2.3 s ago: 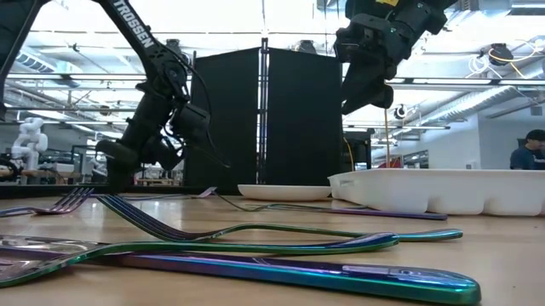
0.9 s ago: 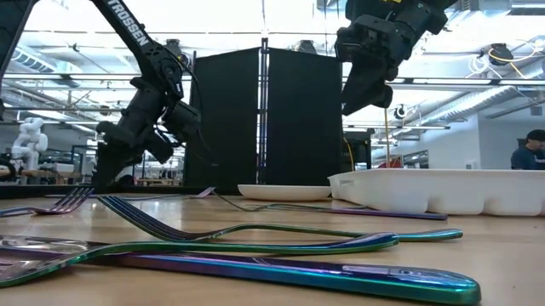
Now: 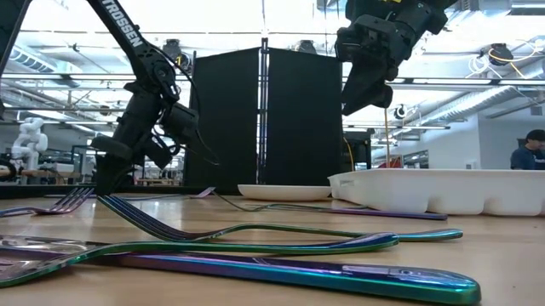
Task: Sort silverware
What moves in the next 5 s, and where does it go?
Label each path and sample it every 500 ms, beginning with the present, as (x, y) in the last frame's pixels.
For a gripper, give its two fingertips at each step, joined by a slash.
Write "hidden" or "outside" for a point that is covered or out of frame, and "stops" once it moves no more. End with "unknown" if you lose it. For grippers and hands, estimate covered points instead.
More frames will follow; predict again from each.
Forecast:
iridescent table knife: (99, 196) (99, 196) (99, 196) (111, 197) (131, 198) (135, 198) (135, 198) (135, 198) (135, 198) (139, 198) (143, 198)
robot's left gripper: (97, 188)/(94, 188) (94, 188)/(94, 188) (97, 189)/(97, 189) (112, 184)/(112, 183) (120, 185)/(120, 185) (139, 173)/(140, 173) (142, 170)/(146, 169) (141, 179)/(146, 178) (137, 187)/(142, 186) (144, 188)/(145, 188) (140, 195)/(141, 195)

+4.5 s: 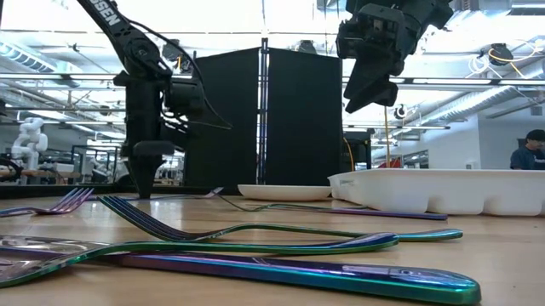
iridescent table knife: (139, 198) (143, 198) (147, 199) (150, 199) (152, 199) (152, 199) (152, 199) (168, 193) (194, 187) (201, 194) (206, 200)
robot's left gripper: (144, 188)/(145, 188) (140, 195)/(141, 195) (143, 193)/(143, 193) (155, 184)/(155, 184) (160, 180)/(160, 180) (154, 180)/(158, 178) (155, 190)/(159, 190) (162, 189)/(162, 189) (209, 162)/(209, 162) (209, 153)/(209, 151) (203, 201)/(197, 205)

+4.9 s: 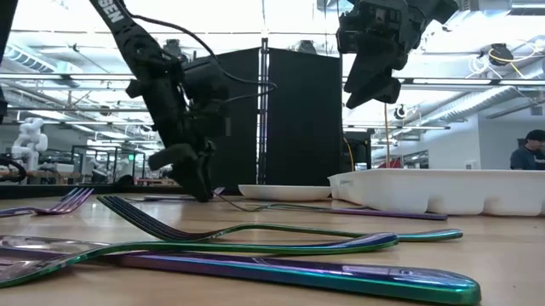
iridescent table knife: (207, 200) (203, 200) (205, 200) (208, 201) (208, 201) (208, 201) (208, 201) (217, 198) (223, 196) (225, 197) (236, 200)
robot's left gripper: (202, 199)/(197, 204) (193, 204)/(193, 204) (199, 152)/(199, 152) (205, 156)/(204, 155) (205, 180)/(205, 179) (210, 190)/(210, 191) (208, 195)/(208, 195) (217, 183)/(217, 183) (220, 180)/(220, 180) (217, 184)/(216, 184) (224, 196)/(224, 197)

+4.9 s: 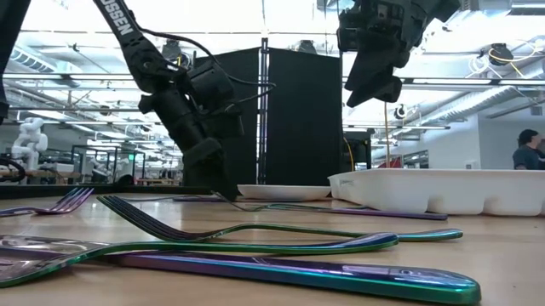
iridescent table knife: (238, 200) (231, 200) (227, 200) (226, 200) (224, 200) (244, 201) (249, 201) stops
robot's left gripper: (222, 200)/(222, 201) (231, 165)/(228, 165) (228, 179)/(224, 179) (225, 190)/(221, 191) (222, 197)/(219, 197) (247, 165)/(247, 165) (244, 149)/(244, 149) (188, 127)/(187, 124) (174, 138)/(173, 134) (185, 144)/(184, 141) (208, 166)/(204, 165)
robot's right gripper: (346, 89)/(348, 104) (347, 89)/(348, 104) (347, 89)/(347, 104) (347, 90)/(347, 104) (346, 89)/(347, 104) (346, 89)/(348, 104) (335, 93)/(337, 107) (267, 144)/(272, 153) (244, 195)/(250, 193) (256, 212)/(256, 212) (257, 214)/(257, 214)

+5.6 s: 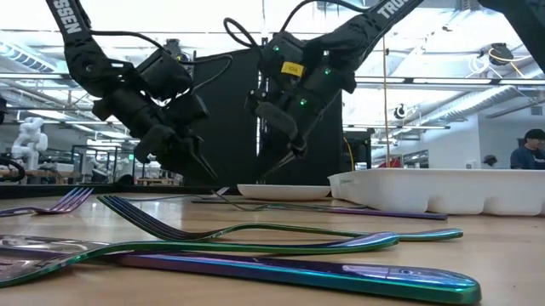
iridescent table knife: (259, 201) (259, 201) (259, 201) (259, 201) (259, 201) (259, 201) (265, 202) (267, 202) (267, 202) (261, 186) (250, 158)
robot's left gripper: (216, 170)/(212, 171) (210, 176)/(207, 176) (209, 173)/(207, 173) (197, 166)/(197, 166) (198, 178)/(198, 178) (195, 181)/(195, 181) (192, 199)/(192, 199) (191, 200)/(191, 200) (191, 200)/(191, 200) (191, 200)/(191, 200) (209, 154)/(207, 153)
robot's right gripper: (253, 177)/(253, 177) (252, 174)/(252, 174) (255, 164)/(255, 164) (276, 138)/(276, 138) (269, 159)/(269, 159) (269, 158)/(269, 158) (270, 160)/(270, 160) (285, 177)/(289, 182) (321, 207)/(322, 207) (323, 207)/(323, 207) (308, 185)/(308, 185)

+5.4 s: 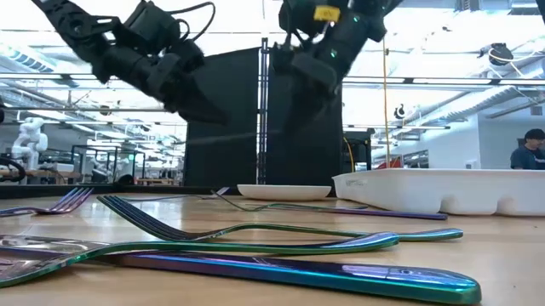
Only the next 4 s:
iridescent table knife: (242, 135) (233, 123) (230, 119) (229, 119) (228, 119) (226, 124) (222, 131) (261, 109) (370, 108)
robot's left gripper: (228, 110)/(226, 103) (231, 109)/(224, 100) (233, 124)/(224, 117) (234, 122)/(228, 117) (234, 121)/(230, 118) (237, 118)/(236, 117) (222, 133)/(222, 132) (298, 105)/(300, 102) (404, 98)/(407, 95)
robot's right gripper: (284, 137)/(284, 138) (284, 123)/(284, 124) (282, 121)/(282, 122) (280, 121)/(280, 121) (281, 121)/(281, 122) (280, 120)/(281, 121) (320, 95)/(323, 97) (393, 43)/(393, 47) (439, 7)/(433, 14)

